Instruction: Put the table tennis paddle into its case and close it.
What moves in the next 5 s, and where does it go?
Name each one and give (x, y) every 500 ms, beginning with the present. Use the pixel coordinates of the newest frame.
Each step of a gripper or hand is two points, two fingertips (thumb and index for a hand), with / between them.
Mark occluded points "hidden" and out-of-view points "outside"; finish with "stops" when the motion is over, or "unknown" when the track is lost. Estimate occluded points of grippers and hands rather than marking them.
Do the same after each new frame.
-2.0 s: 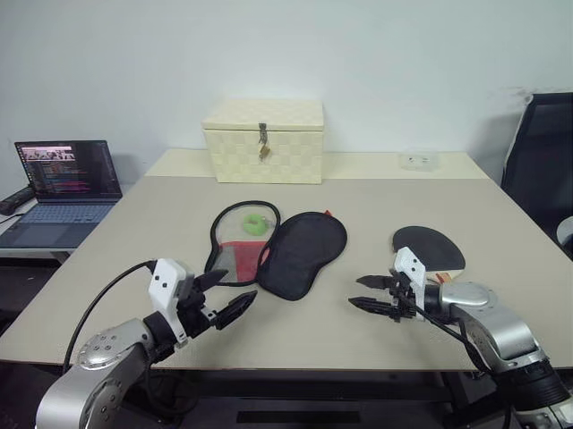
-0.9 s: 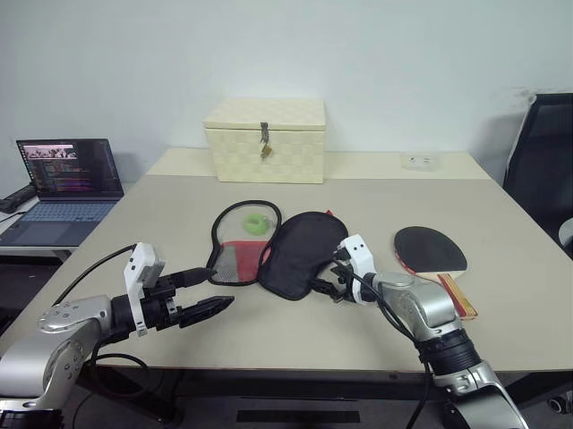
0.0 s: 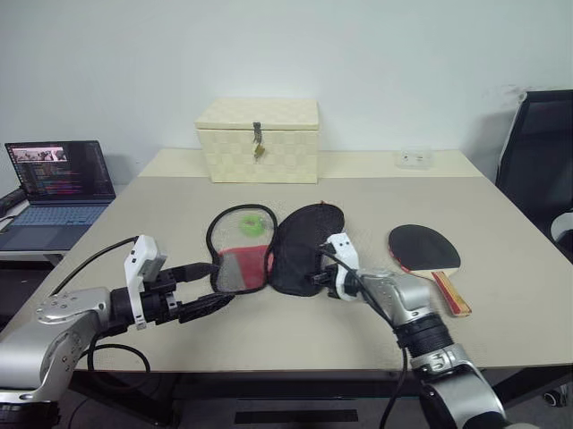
table tennis paddle: (428, 258) (425, 257) (426, 257) (428, 257) (428, 254) (425, 240) (338, 223) (340, 231) (335, 238) stops
black and red paddle case: (274, 249) (303, 247) stops
green ring zipper pull: (252, 224) (264, 224) (265, 224) (266, 224) (266, 224) (262, 224) (266, 223) stops
left gripper: (219, 267)/(235, 295) (238, 265)/(253, 294) (250, 259)/(262, 290) (265, 250)/(273, 284) (271, 246)/(277, 280) (261, 254)/(269, 288) (257, 258)/(267, 291) (255, 259)/(266, 293) (255, 259)/(265, 293) (235, 259)/(252, 286) (232, 266)/(231, 270)
right gripper: (313, 273)/(310, 279) (352, 263)/(349, 267) (377, 258)/(369, 269) (419, 255)/(405, 276) (442, 254)/(426, 278) (436, 256)/(426, 262) (350, 243)/(341, 248) (349, 250)/(340, 256) (345, 244)/(332, 252) (350, 219)/(329, 231) (360, 225)/(345, 241)

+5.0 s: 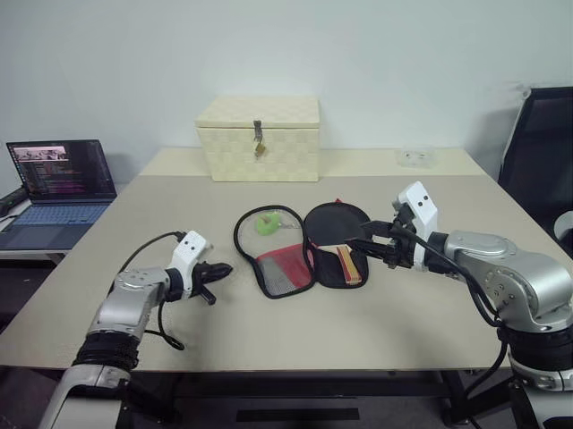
table tennis paddle: (338, 240) (349, 241) (343, 240) (336, 240) (338, 240) (333, 241) (321, 241) (300, 266) (304, 289) (306, 295) (307, 298)
black and red paddle case: (304, 248) (314, 248) (341, 234) (336, 241) (337, 242) (333, 242) (321, 241) (299, 267) (303, 293) (305, 299) (305, 303)
green ring zipper pull: (268, 223) (279, 223) hidden (266, 223) (267, 223) (263, 225) (253, 228) (252, 231) (260, 241) (263, 244) (263, 245)
left gripper: (232, 266)/(231, 270) (270, 256)/(270, 260) (332, 210)/(331, 214) (299, 224)/(298, 228) (277, 244)/(277, 248) (271, 247)/(271, 250) (268, 262)/(267, 265) (269, 301)/(269, 305) (272, 305)/(272, 309) (272, 307)/(272, 311) (269, 309)/(269, 313)
right gripper: (360, 225)/(345, 241) (363, 226)/(348, 242) (384, 221)/(367, 237) (384, 234)/(358, 244) (368, 227)/(351, 250) (358, 230)/(346, 251) (338, 249)/(335, 254) (317, 279)/(314, 282) (320, 303)/(317, 307) (323, 309)/(320, 313) (323, 313)/(320, 317)

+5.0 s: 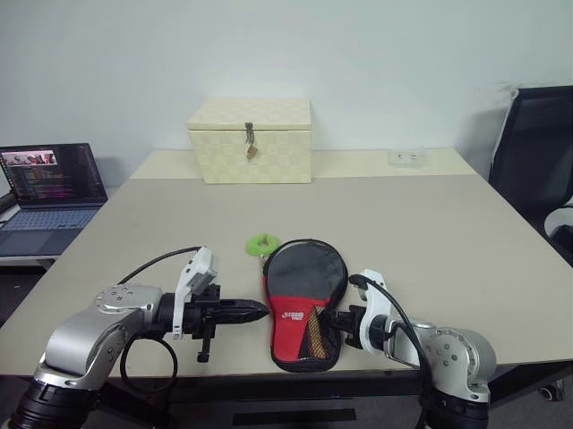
green ring zipper pull: (263, 245) (266, 245) (262, 245) (269, 243) (269, 243) (267, 241) (265, 239) (275, 223) hidden hidden (381, 251)
white handheld controller: hidden hidden hidden hidden hidden hidden hidden hidden (9, 143) (7, 174) hidden
left gripper: (269, 309)/(269, 313) (269, 309)/(269, 313) (264, 297)/(263, 300) (241, 255)/(257, 267) (246, 232)/(269, 241) (254, 236)/(270, 243) (262, 240)/(270, 245) (278, 227)/(284, 230) (313, 222)/(318, 226) (360, 239)/(364, 243) (375, 250)/(378, 256)
right gripper: (323, 313)/(320, 317) (353, 314)/(321, 315) (312, 254)/(286, 272) (301, 265)/(278, 283) (304, 267)/(280, 286) (306, 265)/(283, 284) (308, 264)/(286, 282) (313, 278)/(292, 296) (315, 291)/(295, 309) stops
human hand on the left: outside outside outside outside outside outside outside outside (9, 126)/(18, 127) (3, 160)/(27, 172) (1, 191)/(5, 195)

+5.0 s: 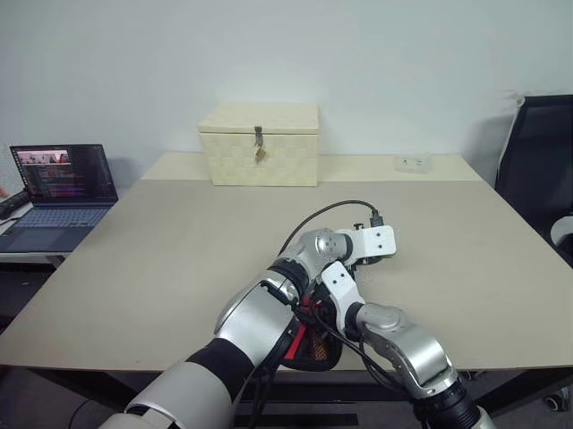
table tennis paddle: (312, 299) (308, 299) (310, 299) (313, 299) (312, 299) (317, 298) (319, 298) (321, 299) (325, 299) (322, 299) (316, 299)
black and red paddle case: (311, 304) (307, 304) (310, 304) (312, 303) (311, 303) (315, 302) (317, 302) (320, 302) (323, 304) (321, 304) (315, 304)
green ring zipper pull: (381, 251) (374, 264) (378, 263) (380, 263) (379, 263) (381, 263) (383, 291) (382, 327) (373, 383) (349, 394) (327, 391)
left gripper: (375, 250)/(378, 256) (369, 254)/(383, 277) (337, 231)/(346, 254) (314, 265)/(320, 288) (316, 269)/(322, 292) (323, 273)/(329, 298) (331, 275)/(336, 300) (336, 276)/(342, 301) (340, 278)/(346, 303) (335, 275)/(342, 300) (325, 271)/(332, 295)
right gripper: (313, 292)/(294, 310) (302, 296)/(282, 317) (344, 282)/(321, 302) (390, 253)/(367, 276) (380, 254)/(364, 277) (378, 261)/(374, 268) (385, 292)/(379, 299) (385, 330)/(379, 338) (374, 384)/(367, 397) (364, 366)/(358, 385) (364, 321)/(361, 345)

